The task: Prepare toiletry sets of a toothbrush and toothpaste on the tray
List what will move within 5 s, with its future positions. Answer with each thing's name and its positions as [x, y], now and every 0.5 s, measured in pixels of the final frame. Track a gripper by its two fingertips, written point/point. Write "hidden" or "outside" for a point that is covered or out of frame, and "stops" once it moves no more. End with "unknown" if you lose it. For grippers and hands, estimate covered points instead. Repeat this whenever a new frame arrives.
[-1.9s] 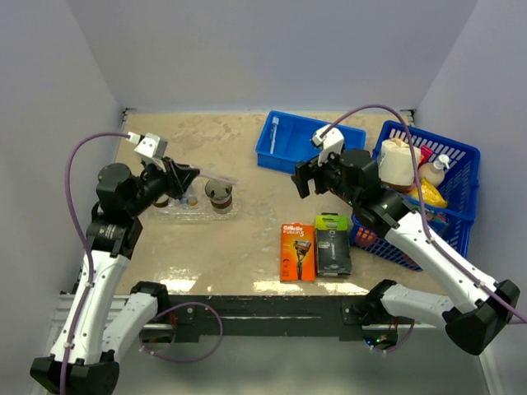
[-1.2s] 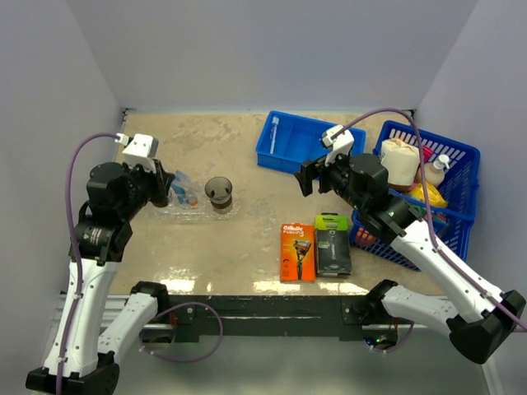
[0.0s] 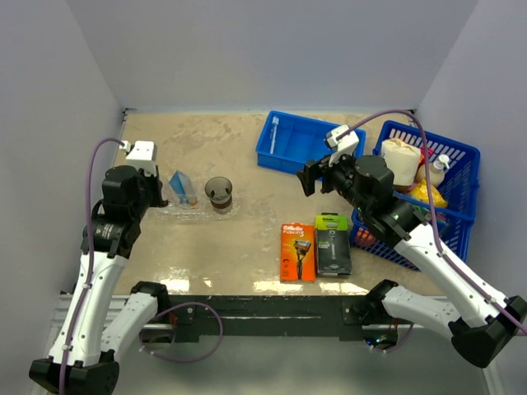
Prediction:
robot's left gripper: [155, 182]/[160, 182] [160, 182]/[164, 182] [162, 187]/[166, 187] [162, 189]/[166, 189] [163, 188]/[167, 188] [162, 188]/[166, 188] [162, 188]/[166, 188] [157, 192]/[170, 192] [153, 195]/[174, 195] [152, 194]/[179, 194] [151, 179]/[179, 182]

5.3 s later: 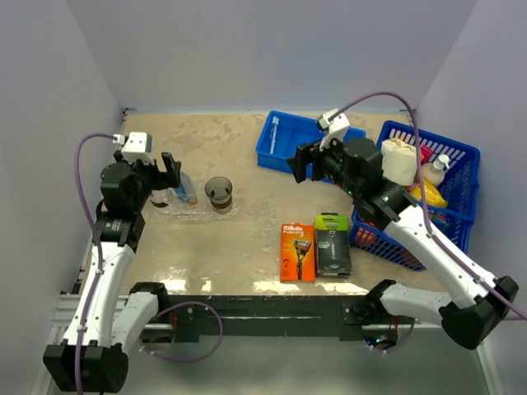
robot's right gripper: [288, 159]/[311, 148] [270, 140]/[290, 133] [258, 136]/[275, 133] [271, 133]/[285, 133] [268, 140]/[279, 139] [268, 141]/[278, 141] [268, 143]/[276, 143] [273, 142]/[274, 142] [279, 135]/[279, 135] [276, 121]/[279, 121] [269, 136]/[282, 137]

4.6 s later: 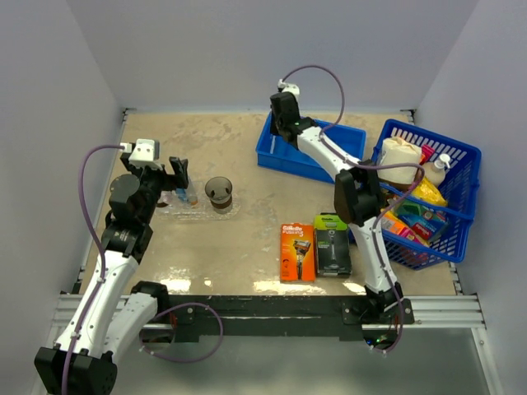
light blue toothbrush: [273, 135] [273, 135] [270, 135] hidden hidden [274, 106] [263, 112] [254, 120] [239, 151] [233, 160] [225, 167]
robot's left gripper: [156, 156]/[186, 159] [156, 156]/[186, 159] [156, 157]/[186, 159] [155, 157]/[185, 159] [154, 157]/[184, 159] [154, 157]/[184, 159] [156, 156]/[186, 159] [179, 133]/[205, 140] [206, 142]/[225, 158] [211, 142]/[228, 158] [224, 150]/[232, 166]
robot's right gripper: [274, 126]/[279, 126] [268, 134]/[282, 135] [265, 136]/[276, 136] [263, 145]/[272, 145] [265, 147]/[268, 147] [270, 112]/[273, 112] [259, 119]/[262, 119] [250, 127]/[252, 126] [237, 159]/[240, 158] [228, 170]/[231, 169] [220, 176]/[222, 173]

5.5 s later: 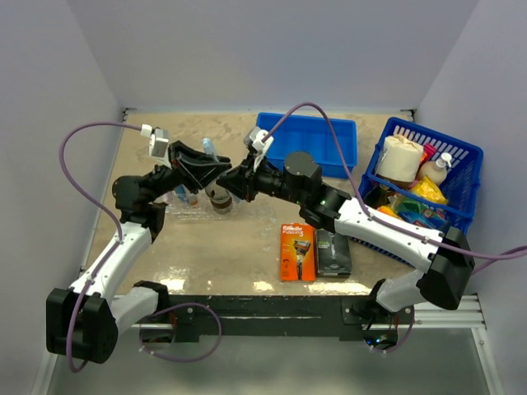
light blue toothbrush: [223, 170] [222, 173] [226, 181] [229, 186] [232, 191] [233, 193] [239, 188] [256, 171] [230, 192] [209, 192] [199, 192]
robot's left gripper: [229, 160]/[230, 163] [231, 163]/[232, 164] [232, 170]/[233, 172] [242, 186]/[242, 188] [243, 188]/[244, 190] [244, 189]/[244, 190] [237, 172]/[246, 197] [200, 147]/[222, 169] [158, 146]/[188, 149] stops
robot's right gripper: [218, 179]/[219, 177] [217, 183]/[227, 171] [242, 159]/[257, 140] [227, 184]/[237, 164] [226, 184]/[233, 169] [228, 178]/[231, 173] [236, 177]/[239, 171] [263, 160]/[268, 154] [230, 181]/[235, 175] [199, 186]/[203, 180] [189, 184]/[193, 178]

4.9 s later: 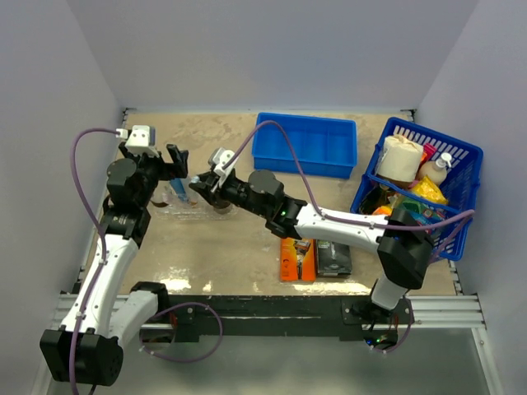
robot's right gripper: [190, 184]/[194, 178] [186, 185]/[190, 179] [186, 186]/[189, 180] [185, 189]/[189, 184] [186, 190]/[190, 184] [185, 188]/[189, 183] [186, 193]/[190, 188] [187, 193]/[191, 188] [186, 202]/[200, 186] [182, 197]/[200, 176] [208, 178]/[227, 163]

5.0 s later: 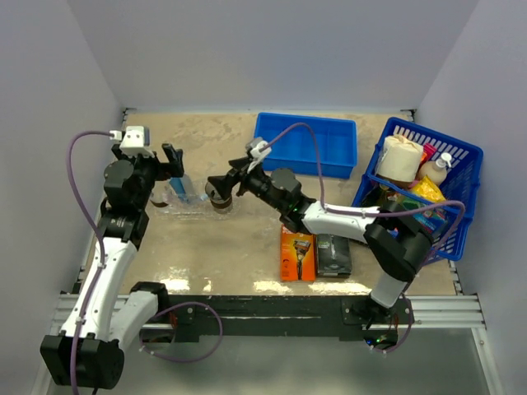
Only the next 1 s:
robot's left gripper: [149, 149]/[180, 150] [122, 150]/[157, 145] [109, 154]/[145, 147]
robot's right gripper: [208, 178]/[227, 163] [249, 157]/[275, 147] [292, 155]/[322, 151]

